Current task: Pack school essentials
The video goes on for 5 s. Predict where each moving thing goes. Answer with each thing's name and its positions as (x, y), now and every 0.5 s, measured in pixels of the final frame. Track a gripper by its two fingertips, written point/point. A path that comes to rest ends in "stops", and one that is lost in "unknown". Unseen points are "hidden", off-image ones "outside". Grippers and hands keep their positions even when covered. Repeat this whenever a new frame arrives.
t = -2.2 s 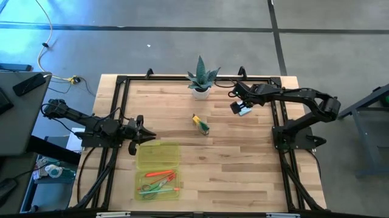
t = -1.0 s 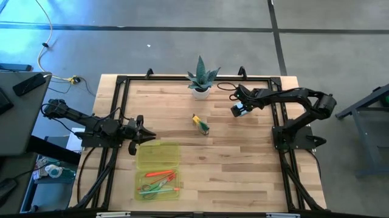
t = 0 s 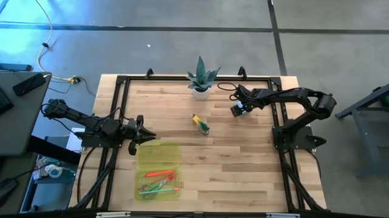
light blue sticky note pad: (241, 108) (237, 111) (232, 114) (222, 116) (201, 128) (180, 151) (169, 170) (166, 182) stops
robot's right gripper: (238, 111)/(248, 107) (237, 111)/(247, 107) (230, 118)/(240, 113) (221, 120)/(230, 113) (198, 131)/(206, 121) (179, 160)/(183, 147) (169, 180)/(171, 165) (167, 191)/(168, 176) (167, 192)/(167, 178) (168, 192)/(168, 175) (172, 177)/(175, 159)

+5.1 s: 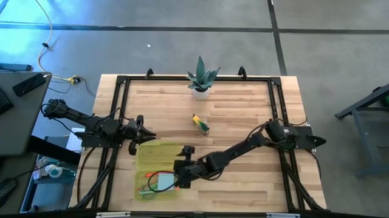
yellow and green crayon box: (201, 125) (201, 125) (201, 125) (201, 125) (201, 125) (201, 125) (201, 125) (201, 124) (194, 129) (183, 141) (173, 159)
robot's right gripper: (174, 173)/(177, 156) (185, 150)/(192, 134) (195, 125)/(204, 112) (197, 120)/(206, 108) (196, 126)/(205, 115) (197, 125)/(204, 118) (198, 125)/(202, 120) (199, 124)/(201, 121) (195, 126)/(197, 124) (182, 142)/(183, 140) (175, 160)/(175, 157)

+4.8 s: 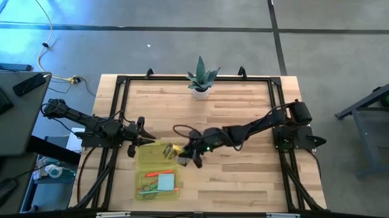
yellow and green crayon box: (177, 154) (166, 168) (164, 179) (162, 188) (164, 186) stops
robot's right gripper: (179, 155)/(179, 152) (168, 168)/(168, 165) (161, 185)/(161, 182) (161, 187)/(161, 185) (163, 187)/(163, 184) (164, 186)/(164, 180) (164, 182)/(164, 176) (168, 177)/(168, 170) (172, 160)/(173, 152) (182, 141)/(184, 133) (190, 136)/(192, 128)

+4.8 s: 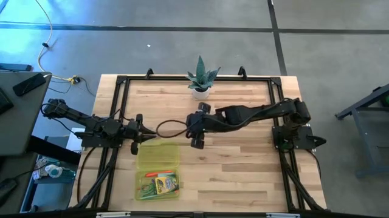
light blue sticky note pad: (166, 182) (166, 182) (166, 182) (166, 182) (166, 182) (166, 180) (169, 175) (174, 164) (177, 158) stops
yellow and green crayon box: (167, 185) (167, 185) (167, 185) (167, 185) (167, 185) (167, 183) (169, 178) (174, 167) (178, 161) stops
translucent green pencil case: (158, 171) (158, 171) (158, 171) (158, 171) (158, 171) (159, 170) (161, 164) (168, 153) (171, 147) stops
robot's left gripper: (156, 134)/(156, 137) (156, 134)/(156, 136) (156, 132)/(156, 134) (156, 130)/(156, 133) (156, 130)/(156, 133) (156, 131)/(156, 133) (156, 131)/(156, 133) (156, 131)/(156, 133) (156, 140)/(155, 142) (154, 144)/(154, 146) (154, 149)/(153, 151)
robot's right gripper: (188, 131)/(190, 122) (190, 143)/(193, 136) (180, 145)/(183, 139) (177, 144)/(181, 139) (175, 145)/(178, 140) (177, 142)/(181, 138) (182, 138)/(184, 136) (189, 129)/(191, 126) (191, 123)/(193, 120) (191, 122)/(192, 120) (189, 119)/(191, 117)

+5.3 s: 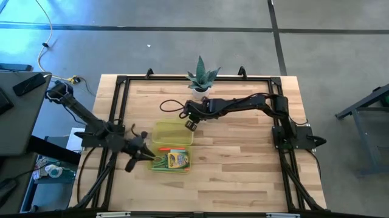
robot's left gripper: (155, 156)/(154, 159) (154, 176)/(153, 179) (152, 180)/(151, 183) (154, 177)/(153, 179) (158, 173)/(158, 176) (160, 172)/(160, 175) (161, 172)/(161, 174) (162, 171)/(162, 173) stops
robot's right gripper: (192, 116)/(194, 114) (191, 122)/(192, 119) (187, 119)/(187, 117) (187, 117)/(188, 114) (186, 120)/(187, 117) (188, 120)/(188, 118) (187, 122)/(188, 120) stops

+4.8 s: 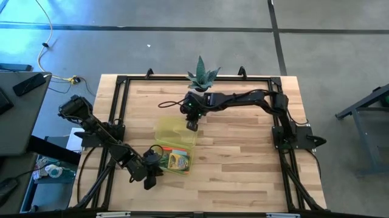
light blue sticky note pad: (179, 157) (179, 158) (181, 157) (188, 137) stops
yellow and green crayon box: (178, 162) (179, 162) (181, 161) (188, 140) stops
translucent green pencil case: (174, 145) (175, 146) (176, 145) (191, 126) stops
robot's left gripper: (164, 171)/(164, 173) (165, 170)/(166, 172) (168, 168)/(168, 170) (170, 162)/(171, 164) (171, 157)/(172, 159) (168, 133)/(169, 135) (163, 116)/(164, 117) (163, 115)/(164, 117) (163, 118)/(164, 119) (163, 118)/(164, 120) (164, 124)/(165, 125)
robot's right gripper: (186, 122)/(187, 120) (186, 123)/(186, 120) (185, 124)/(185, 121) (184, 129)/(185, 126) (197, 125)/(198, 122) (212, 121)/(213, 118) (220, 117)/(221, 114) (215, 114)/(217, 112) (216, 116)/(220, 113) (217, 117)/(220, 115) (218, 116)/(218, 115)

